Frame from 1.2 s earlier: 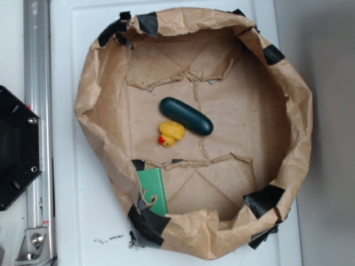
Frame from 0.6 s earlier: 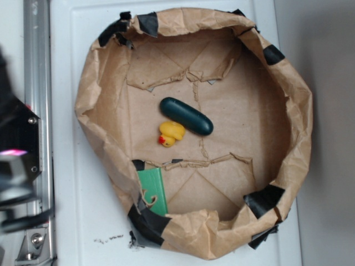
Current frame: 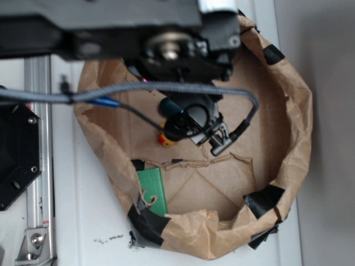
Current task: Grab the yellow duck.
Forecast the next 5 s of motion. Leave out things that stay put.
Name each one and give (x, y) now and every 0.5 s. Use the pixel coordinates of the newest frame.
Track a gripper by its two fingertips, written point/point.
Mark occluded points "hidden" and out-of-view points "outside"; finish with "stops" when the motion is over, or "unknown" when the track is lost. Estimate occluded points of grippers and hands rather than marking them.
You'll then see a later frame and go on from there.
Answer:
black robot gripper: (214, 143)/(172, 82) (200, 149)/(164, 95) (180, 152)/(148, 99) (179, 149)/(145, 96) (179, 150)/(146, 98) (181, 152)/(149, 100) (183, 155)/(152, 103) (183, 154)/(154, 104) (192, 162)/(165, 113) (197, 163)/(171, 115) (199, 156)/(173, 108)

